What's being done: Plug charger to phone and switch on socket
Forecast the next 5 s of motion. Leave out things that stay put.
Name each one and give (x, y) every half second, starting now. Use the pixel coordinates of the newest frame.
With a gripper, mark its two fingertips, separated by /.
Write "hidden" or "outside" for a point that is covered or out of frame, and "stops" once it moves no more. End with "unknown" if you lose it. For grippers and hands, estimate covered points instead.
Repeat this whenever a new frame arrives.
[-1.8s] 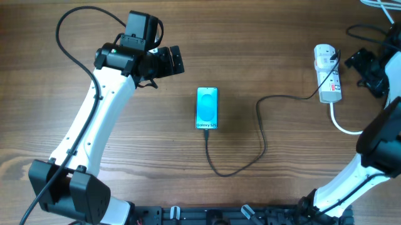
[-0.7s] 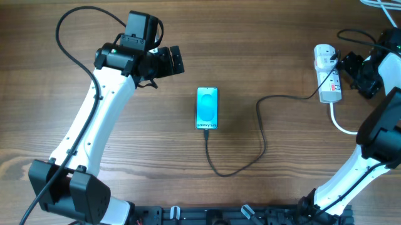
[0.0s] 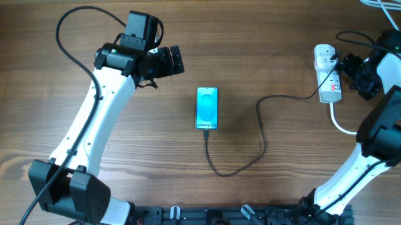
robot's right gripper: (339, 72)/(359, 92) (338, 73)/(358, 92) (336, 72)/(356, 92) (332, 77)/(352, 97) (351, 79)/(376, 104) (316, 100)/(348, 121) (306, 125)/(338, 146) (301, 121)/(333, 142) (299, 122)/(330, 142) (304, 115)/(336, 135) (290, 111)/(323, 116)

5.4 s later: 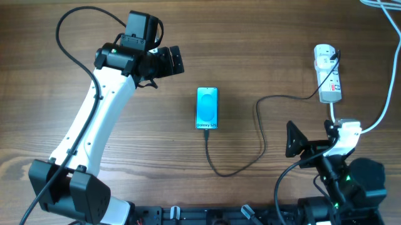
robot's right gripper: (289, 122)/(323, 121) (284, 124)/(317, 120) (282, 118)/(314, 115) (281, 117)/(315, 112) (285, 116)/(319, 112) stops

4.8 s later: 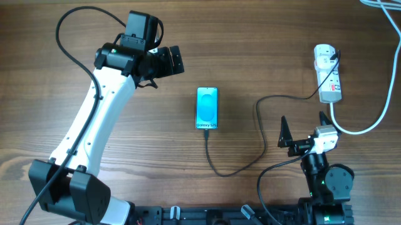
robot's left gripper: (148, 70)/(179, 63) (148, 70)/(179, 63) (144, 80)/(175, 73) (137, 113)/(169, 107) (138, 111)/(168, 109) (134, 113)/(164, 115) (132, 119)/(162, 124) (126, 119)/(156, 124) (122, 119)/(151, 122) (119, 118)/(150, 122) (115, 118)/(148, 121)

